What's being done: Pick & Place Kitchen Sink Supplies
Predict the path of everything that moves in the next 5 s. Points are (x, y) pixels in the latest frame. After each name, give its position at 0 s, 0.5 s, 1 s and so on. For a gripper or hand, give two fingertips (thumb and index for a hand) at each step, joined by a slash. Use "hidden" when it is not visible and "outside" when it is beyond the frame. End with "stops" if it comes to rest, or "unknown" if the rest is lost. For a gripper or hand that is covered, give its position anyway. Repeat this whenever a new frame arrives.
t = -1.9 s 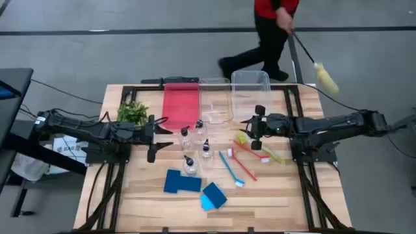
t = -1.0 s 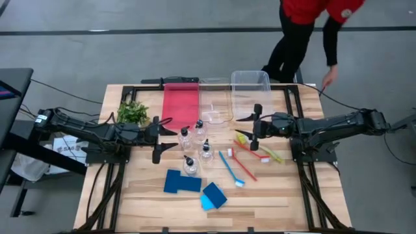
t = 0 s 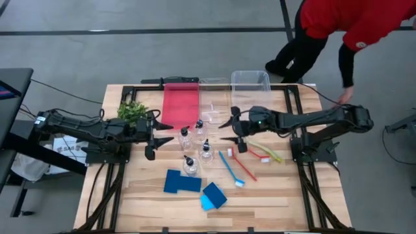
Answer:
yellow duster with black handle: (314, 131) (315, 134) (315, 137) (316, 120) (372, 73) (391, 40) hidden (399, 43) hidden hidden hidden
human hand: (341, 99)/(337, 106) (338, 105)/(334, 111) (335, 111)/(332, 117) (334, 81)/(333, 88) (341, 36)/(341, 41) (375, 14)/(372, 19) outside (410, 11)/(407, 15) outside outside outside
robot's right gripper: (219, 138)/(218, 128) (217, 140)/(217, 130) (217, 142)/(216, 131) (214, 151)/(213, 140) (210, 153)/(211, 141) (205, 154)/(205, 141) (203, 153)/(203, 140) (202, 153)/(202, 139) (201, 151)/(202, 138) stops

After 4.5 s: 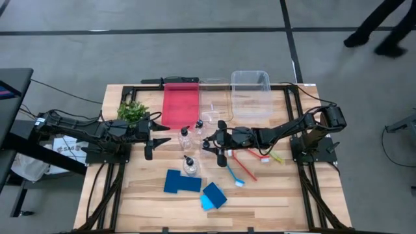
clear pump bottle: (206, 152) (207, 151) (208, 149) (212, 147) (219, 139) (219, 117) (213, 100) (207, 90) (207, 86) stops
robot's right gripper: (202, 148)/(202, 141) (202, 148)/(202, 141) (202, 148)/(203, 142) (208, 148)/(208, 141) (217, 139)/(217, 133) (216, 112)/(217, 106) (206, 83)/(208, 78) (201, 78)/(203, 75) (203, 74)/(205, 71) stops

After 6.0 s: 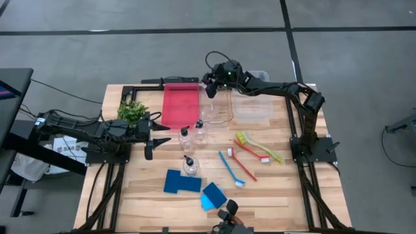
robot's right gripper: (202, 80)/(206, 76) (204, 83)/(208, 77) (207, 85)/(211, 79) (212, 89)/(216, 82) (215, 97)/(217, 89) (217, 124)/(218, 115) (222, 136)/(222, 125) (209, 133)/(210, 123) (204, 130)/(206, 120) stops

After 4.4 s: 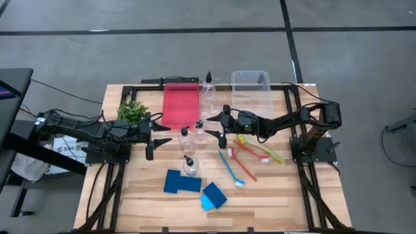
robot's right gripper: (204, 130)/(206, 120) (204, 129)/(206, 119) (202, 128)/(203, 118) (201, 129)/(203, 118) (202, 127)/(203, 117) (203, 125)/(204, 115) (203, 126)/(203, 116) (201, 127)/(201, 116) (198, 128)/(198, 118) (195, 128)/(195, 117) (195, 127)/(195, 117)

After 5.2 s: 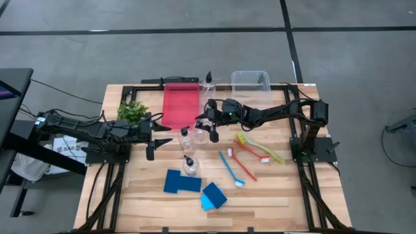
robot's right gripper: (195, 126)/(195, 118) (194, 128)/(194, 121) (195, 127)/(195, 122) (202, 123)/(202, 119) (204, 131)/(204, 126) (205, 134)/(205, 122) (200, 135)/(201, 123) (197, 133)/(199, 121) (197, 132)/(198, 120) (197, 131)/(198, 119) (194, 134)/(196, 122)

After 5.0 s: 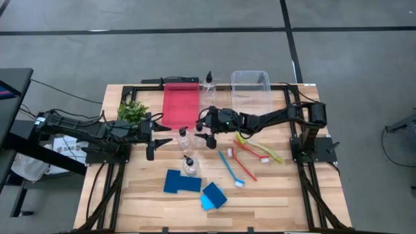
clear pump bottle: (200, 135) (200, 135) (200, 134) (201, 133) (204, 132) (207, 131) (213, 115) (218, 99) stops
robot's right gripper: (194, 134)/(196, 122) (194, 132)/(196, 120) (195, 129)/(195, 123) (195, 129)/(195, 123) (195, 127)/(196, 121) (201, 124)/(202, 118) (212, 108)/(213, 102) (217, 86)/(220, 80) stops

